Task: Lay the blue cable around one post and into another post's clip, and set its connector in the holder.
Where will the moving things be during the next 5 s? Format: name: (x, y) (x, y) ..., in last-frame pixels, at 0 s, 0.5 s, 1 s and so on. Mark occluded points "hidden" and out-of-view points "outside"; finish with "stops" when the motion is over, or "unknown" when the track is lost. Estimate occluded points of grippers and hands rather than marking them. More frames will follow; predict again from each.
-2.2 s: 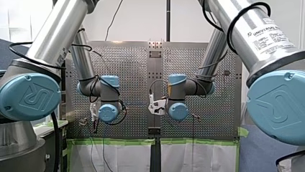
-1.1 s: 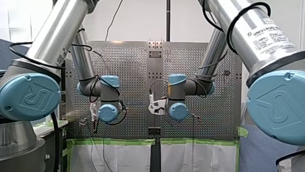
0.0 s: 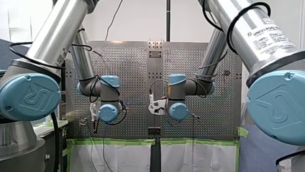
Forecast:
robot's right gripper: (165, 102) (165, 102) (165, 102) (165, 102) (165, 102) (165, 102) (165, 102) (165, 102) (165, 102) (164, 111) (164, 114)

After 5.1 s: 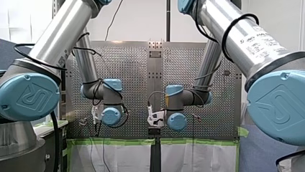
blue cable: (104, 140) (105, 140) (107, 136) (109, 128) (109, 118) (103, 109) (92, 105) (89, 101) (91, 99) (87, 96) (87, 96)
robot's left gripper: (121, 108) (121, 109) (122, 99) (121, 85) (115, 73) (104, 65) (94, 56) (92, 49) (86, 39) (83, 35) (77, 43)
robot's right gripper: (164, 114) (164, 114) (170, 106) (165, 82) (163, 61) (156, 52) (142, 51) (139, 44) (138, 39) (136, 38) (134, 38)

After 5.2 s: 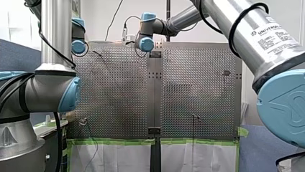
blue cable: (87, 96) (87, 98) (87, 99) (88, 101) (89, 102) (90, 104) (92, 105) (93, 105) (94, 105) (97, 104) (102, 102)
robot's left gripper: (78, 46) (80, 49) (84, 55) (88, 61) (91, 62) (91, 64) (92, 67) (91, 68) (89, 69) (92, 74) (93, 75)
robot's right gripper: (135, 41) (136, 48) (140, 48) (143, 51) (145, 61) (146, 65) (146, 66) (148, 72) (156, 76) (166, 79) (176, 86)

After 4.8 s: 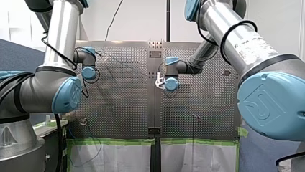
blue cable: (99, 104) (106, 99) (114, 95) (122, 91) (128, 91) (134, 92) (135, 94) stops
robot's right gripper: (173, 83) (185, 90) (202, 98) (221, 110) (228, 125) (236, 141) (235, 145) (235, 151) (239, 154) (234, 141) (229, 117)

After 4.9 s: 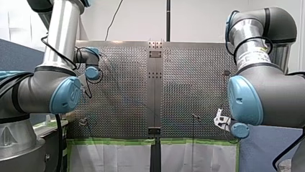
blue cable: (136, 95) (136, 94) (136, 94) (136, 95) (137, 94) (137, 94) (136, 94) (135, 92) (134, 91) (133, 90) (132, 88)
robot's left gripper: (96, 76) (96, 76) (95, 76) (95, 77) (94, 79) (92, 80) (89, 84) (89, 91) (90, 92) (85, 90) (80, 96)
robot's right gripper: (230, 121) (225, 105) (219, 107) (225, 113) (226, 113) stops

